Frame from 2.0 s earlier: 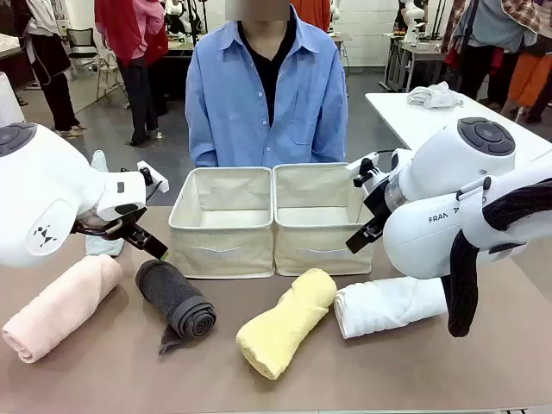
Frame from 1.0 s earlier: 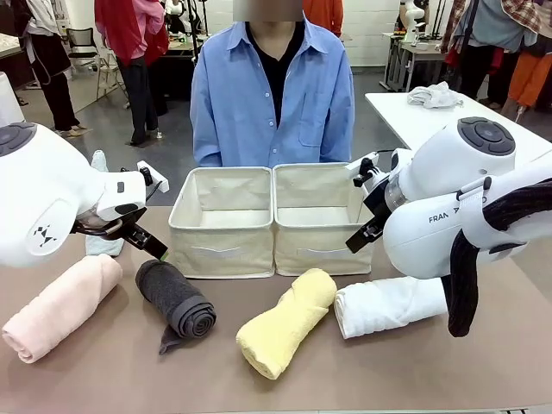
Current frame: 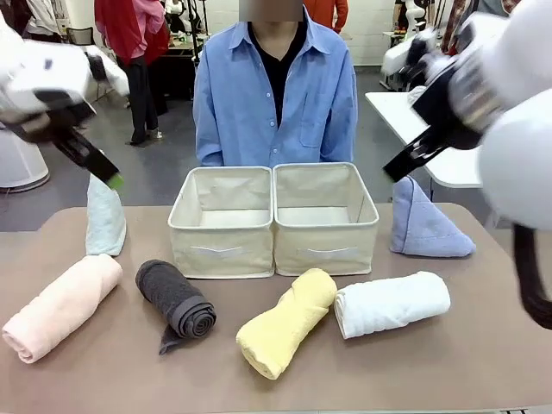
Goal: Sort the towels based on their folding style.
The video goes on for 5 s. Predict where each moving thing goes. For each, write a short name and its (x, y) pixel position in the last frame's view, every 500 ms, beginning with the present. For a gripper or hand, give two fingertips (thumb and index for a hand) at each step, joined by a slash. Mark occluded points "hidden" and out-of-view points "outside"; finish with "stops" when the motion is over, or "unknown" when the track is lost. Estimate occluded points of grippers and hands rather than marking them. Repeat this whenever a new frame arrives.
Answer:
hand on the right: outside outside outside outside outside outside outside (304, 120)/(304, 122) (355, 209)/(366, 219) (382, 285)/(377, 319) (385, 282)/(385, 312)
robot's left gripper: (116, 186)/(85, 160) (104, 171)/(72, 143) (73, 153)/(67, 136) outside outside outside outside outside outside outside (69, 121)/(42, 118)
robot's right gripper: (428, 149)/(388, 177) (450, 137)/(406, 169) (467, 121)/(445, 138) (523, 120)/(531, 111) (550, 117)/(549, 104) outside/(549, 129) stops

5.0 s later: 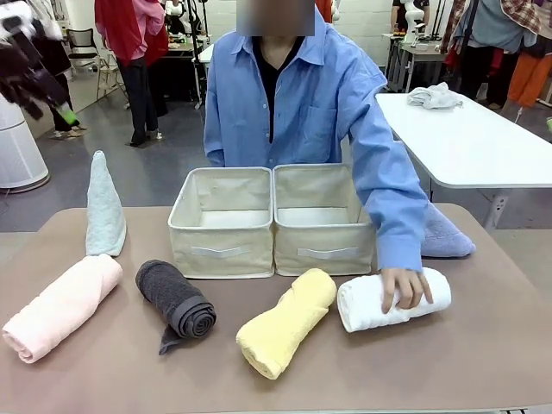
white rolled towel: (393, 299) (374, 198) (335, 175) (316, 179) (315, 194) (316, 203) stops
mint triangle-folded towel: (104, 210) (104, 210) (104, 210) (104, 210) (104, 210) (104, 210) (102, 210) (100, 207) (71, 180) (50, 158) (53, 159)
hand on the left: outside outside outside outside (280, 161)/(285, 164) (280, 162)/(285, 165) (280, 162)/(285, 165) (259, 145)/(260, 149) (249, 141)/(247, 146) (244, 138)/(240, 144) (233, 163)/(220, 170)
hand on the right: (385, 282)/(385, 312) (376, 187)/(379, 195) (334, 167)/(331, 177) (312, 174)/(306, 187) (306, 191)/(300, 205) (303, 202)/(298, 216) (302, 193)/(296, 209) outside outside outside outside
robot's left gripper: (69, 121)/(42, 118) (92, 165)/(57, 161) (109, 163)/(75, 160) (108, 166)/(74, 163) (114, 177)/(80, 173) (113, 174)/(87, 171) (99, 176)/(89, 175) (97, 174)/(91, 174) (67, 99)/(61, 98) (57, 106)/(51, 105) (84, 100)/(79, 99)

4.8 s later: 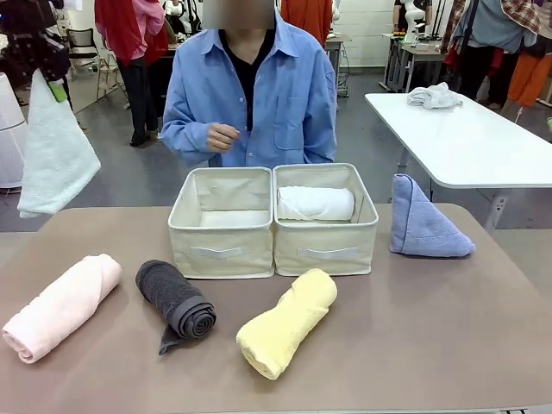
dark gray rolled towel: (176, 301) (176, 301) (176, 301) (181, 297) (219, 236) (275, 206) (321, 189) (321, 209) (319, 217) stops
mint triangle-folded towel: (54, 153) (51, 169) hidden hidden hidden hidden (101, 148) (144, 151) (157, 150) (194, 154) (183, 157)
hand on the left: (239, 132)/(237, 137) (223, 209)/(193, 218) (200, 271)/(162, 303) (196, 276)/(161, 306) (221, 215)/(197, 243) (279, 186)/(266, 207) (329, 172)/(324, 188) (333, 202)/(330, 217) (329, 213)/(330, 226) (331, 171)/(327, 184) (273, 134)/(273, 141)
robot's left gripper: (62, 102)/(56, 101) (104, 112)/(99, 111) outside outside outside outside (124, 97)/(120, 94) (161, 103)/(157, 100) (169, 104)/(165, 101) (213, 110)/(211, 107) (218, 122)/(217, 119)

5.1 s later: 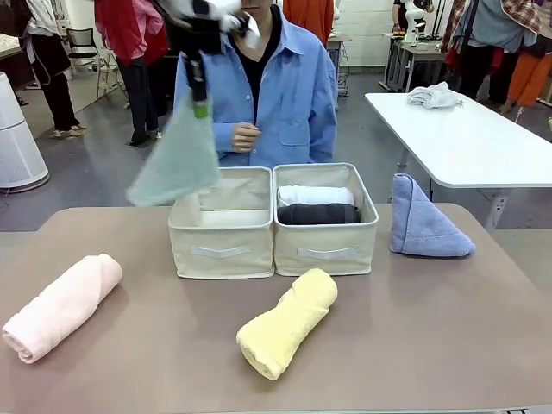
yellow rolled towel: (286, 323) (286, 323) (286, 323) (286, 323) (286, 317) (279, 251) (269, 144) (303, 156) (323, 214) (323, 224) (323, 231)
mint triangle-folded towel: (179, 158) (113, 154) (130, 157) (47, 156) (3, 179) (1, 202) (10, 191) (66, 150) (165, 141) (164, 141) (176, 145)
hand on the left: (259, 129)/(260, 134) (251, 129)/(249, 130) (245, 126)/(248, 132) (277, 233)/(265, 246) (299, 290)/(287, 309) (289, 237)/(288, 254) (267, 137)/(270, 143) (307, 152)/(308, 158) (329, 217)/(317, 229) (333, 216)/(324, 231) (344, 220)/(332, 233)
robot's left gripper: (198, 113)/(198, 110) (140, 106)/(139, 102) (154, 110)/(153, 106) (101, 103)/(99, 98) outside outside outside (87, 89)/(85, 84) (179, 96)/(177, 92) (181, 95)/(179, 91) (188, 98)/(187, 94)

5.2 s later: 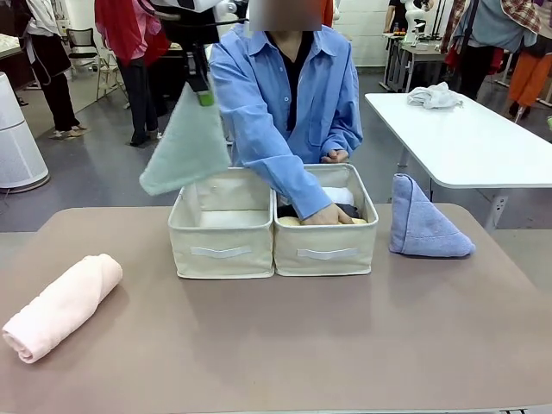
mint triangle-folded towel: (187, 148) (214, 162) (218, 175) (220, 190) (229, 200) (236, 208) (237, 213) (237, 216) stops
hand on the left: (353, 224)/(336, 233) (354, 223)/(337, 232) (353, 219)/(338, 228) (320, 191)/(313, 200) outside outside outside outside outside outside outside
hand on the right: (322, 160)/(332, 158) (321, 162)/(329, 162) (320, 163)/(327, 164) (319, 162)/(326, 164) outside outside outside outside outside outside (246, 146)/(244, 155)
robot's left gripper: (208, 103)/(208, 99) (237, 116)/(239, 111) (241, 143)/(243, 139) (247, 161)/(250, 157) (260, 170)/(262, 167) (266, 175)/(269, 172) (257, 196)/(260, 193) (247, 197)/(258, 181) (248, 196)/(257, 182) (220, 156)/(231, 137) (64, 154)/(77, 130)

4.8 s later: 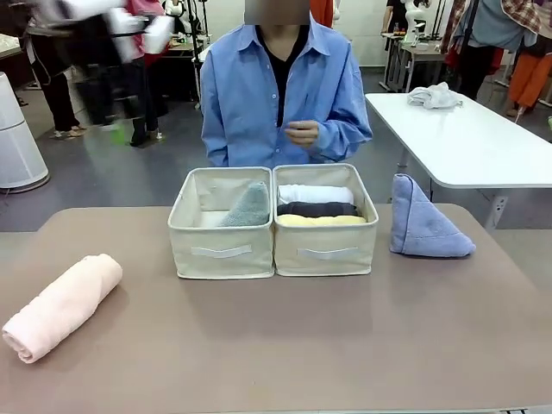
pink rolled towel: (63, 307) (63, 307) (63, 306) (62, 304) (75, 238) (171, 141) (304, 121) (326, 185) (325, 210) (325, 224) (325, 221)
hand on the right: (289, 124)/(285, 131) (181, 179)/(184, 191) (108, 227)/(112, 245) (88, 263)/(84, 289) (104, 211)/(94, 249) (193, 133)/(178, 164) (303, 133)/(290, 143) (329, 176)/(325, 191) (324, 205)/(322, 222) (318, 221)/(322, 235) outside
robot's left gripper: (127, 142)/(140, 119) (9, 167)/(19, 144) (5, 169)/(15, 148) (2, 161)/(14, 141) outside outside outside stops
robot's right gripper: outside/(550, 127) outside/(550, 127) outside/(550, 127) outside/(550, 127) outside/(550, 127) (541, 130)/(531, 128) (471, 142)/(457, 158) (484, 146)/(472, 161) (547, 150)/(542, 162) (536, 153)/(531, 164) (529, 147)/(523, 161)

